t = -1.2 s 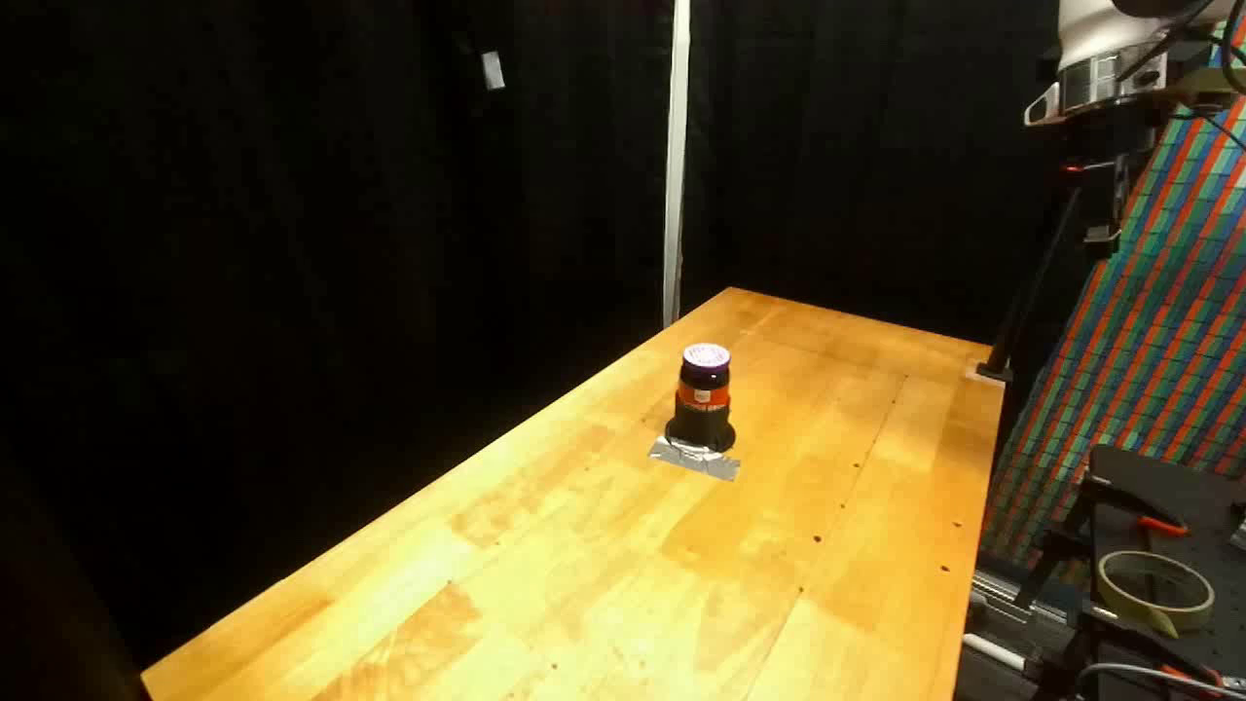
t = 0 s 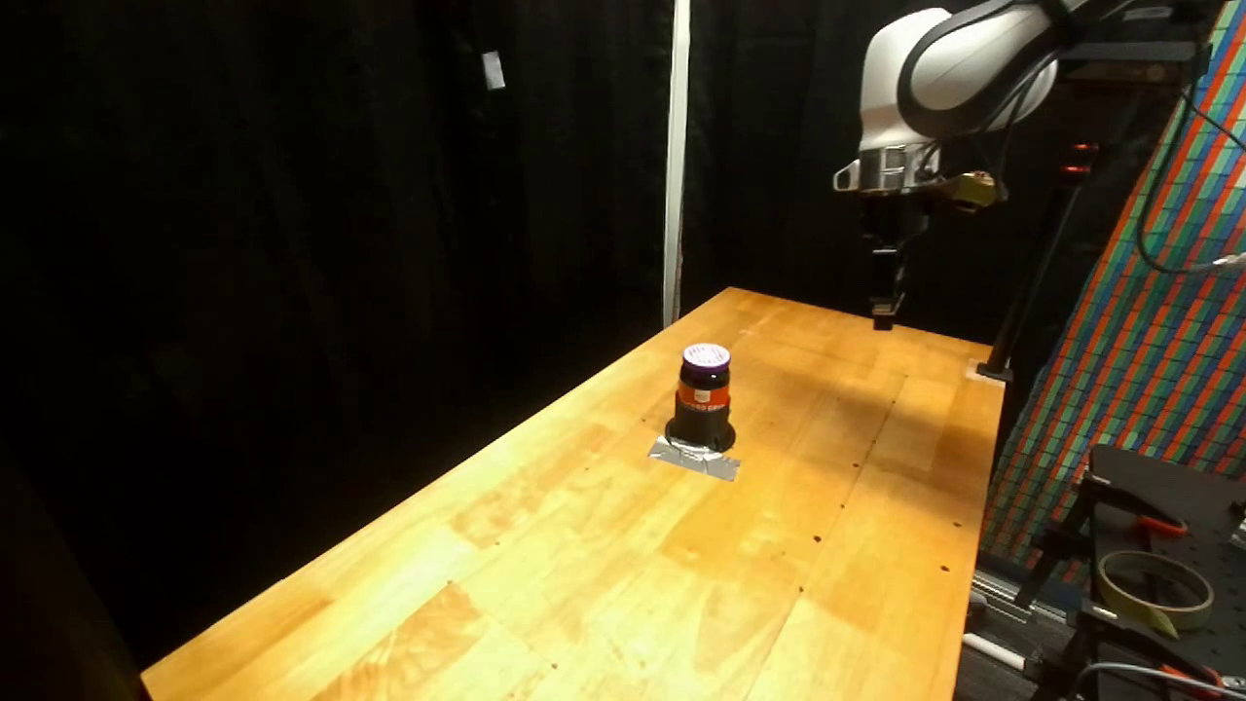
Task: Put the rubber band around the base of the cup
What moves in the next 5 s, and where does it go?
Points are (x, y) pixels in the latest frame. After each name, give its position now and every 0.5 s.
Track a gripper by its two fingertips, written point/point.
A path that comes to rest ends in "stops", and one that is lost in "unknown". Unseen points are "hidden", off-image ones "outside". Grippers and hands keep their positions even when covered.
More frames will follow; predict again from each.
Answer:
white rubber band: (884, 321) (796, 332) (709, 343) (689, 361) (695, 374) (716, 377) (731, 378) (736, 377) (738, 371) (738, 379) (733, 385)
gripper: (897, 310)/(889, 328) (776, 321)/(758, 334) (713, 336)/(693, 346) (697, 361)/(676, 379) (705, 369)/(687, 393) (729, 363)/(716, 393) (776, 370)/(770, 403) (765, 384)/(763, 401) (783, 392)/(781, 397) (771, 393)/(768, 399) (769, 409)/(766, 414)

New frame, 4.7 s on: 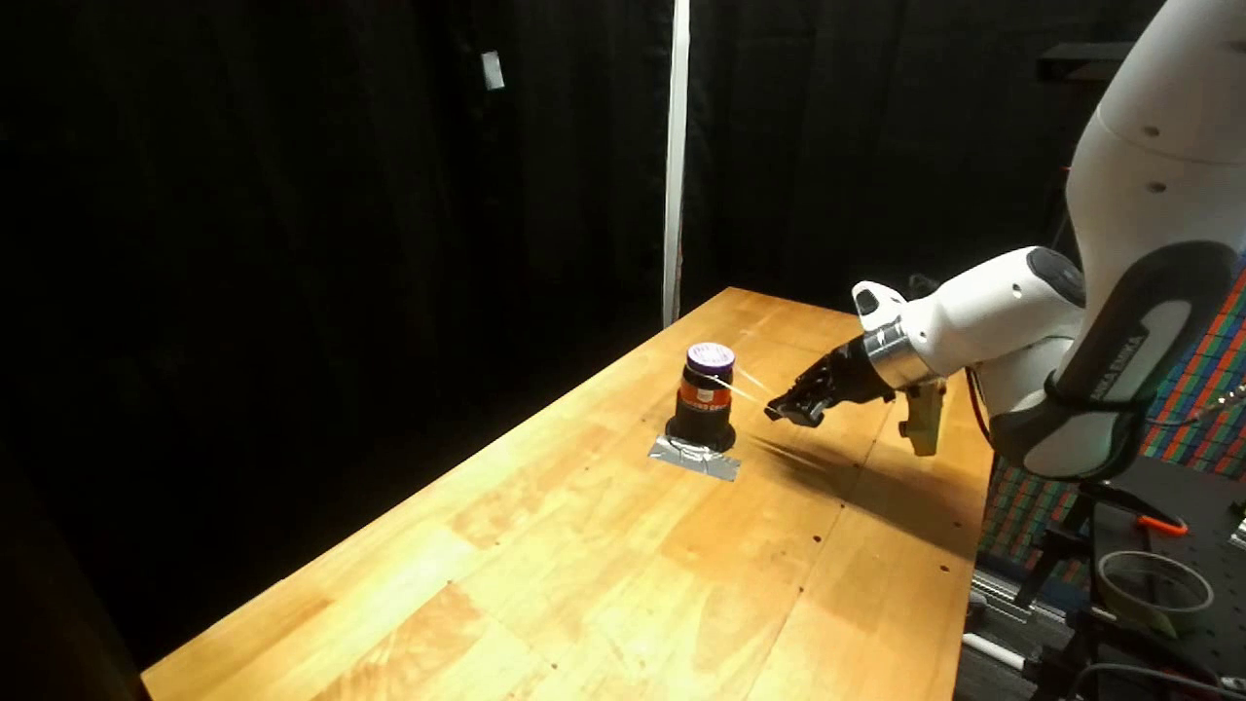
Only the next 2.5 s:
white rubber band: (738, 388) (729, 382) (720, 377) (710, 374) stops
gripper: (771, 412)/(768, 418) (773, 411)/(770, 417) (746, 369)/(742, 375) (766, 373)/(754, 389) (798, 329)/(776, 370) (849, 306)/(832, 347)

